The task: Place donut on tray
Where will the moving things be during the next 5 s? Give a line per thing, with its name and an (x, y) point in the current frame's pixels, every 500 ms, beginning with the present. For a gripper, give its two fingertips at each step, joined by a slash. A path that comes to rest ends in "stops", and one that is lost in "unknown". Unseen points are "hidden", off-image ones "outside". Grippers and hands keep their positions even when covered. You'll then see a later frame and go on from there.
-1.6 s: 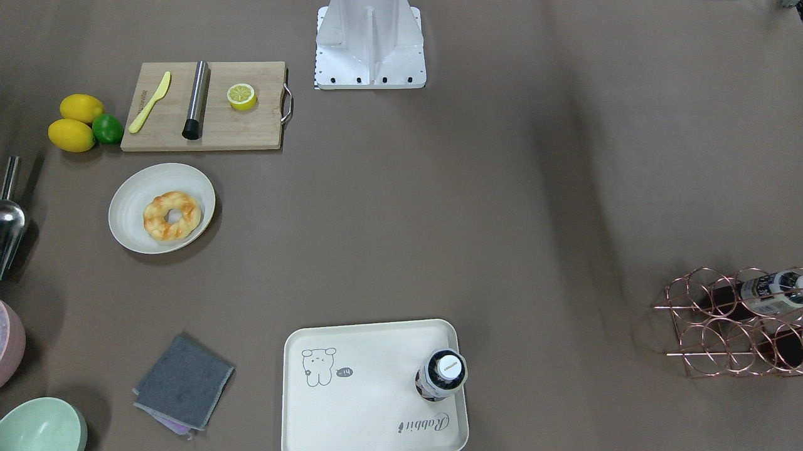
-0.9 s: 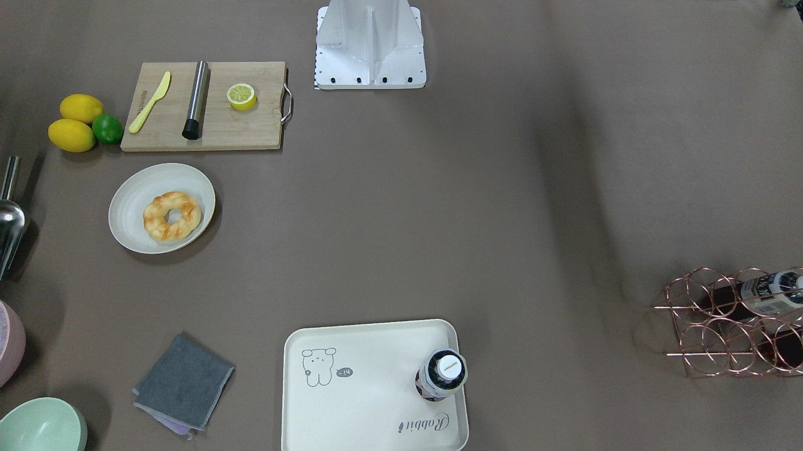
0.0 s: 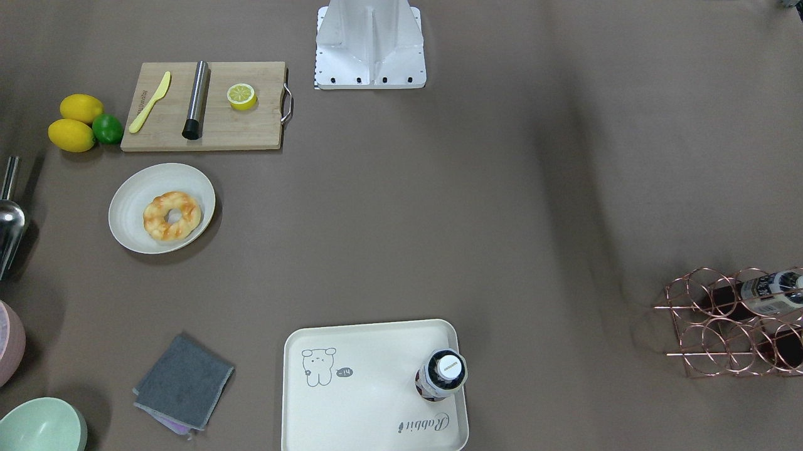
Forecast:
white round plate: (162, 208) (162, 208) (162, 208) (162, 208) (162, 208) (162, 208) (162, 208) (162, 208) (170, 212) (188, 219) (217, 249)
golden donut: (172, 217) (172, 217) (172, 217) (172, 217) (172, 217) (172, 217) (172, 217) (172, 217) (180, 221) (197, 230) (226, 260)
black robot gripper: outside outside outside outside outside (108, 194)/(105, 201) (118, 200)/(114, 206) (128, 205)/(124, 212) (137, 208)/(133, 215) (145, 209)/(141, 216) (170, 236)/(166, 244)

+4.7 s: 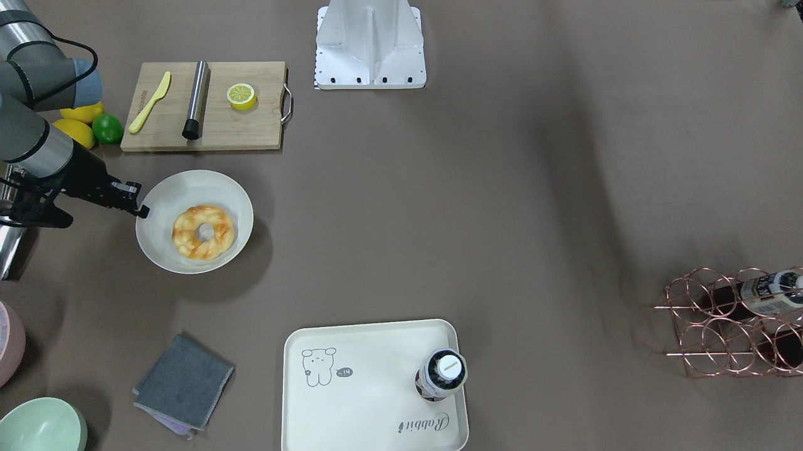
white round plate: (194, 222) (231, 266) (268, 310) (303, 353) (318, 364) (333, 375) (343, 383) stops
golden donut: (203, 233) (240, 277) (276, 321) (312, 364) (326, 375) (341, 386) (349, 394) (346, 396) stops
black robot gripper: (148, 209)/(144, 217) (183, 253)/(179, 260) (219, 296)/(214, 303) (253, 337)/(248, 345) (273, 347)/(267, 354) (293, 356)/(287, 363) (297, 360)/(291, 367) (276, 354)/(270, 364) (256, 349)/(249, 361) outside outside

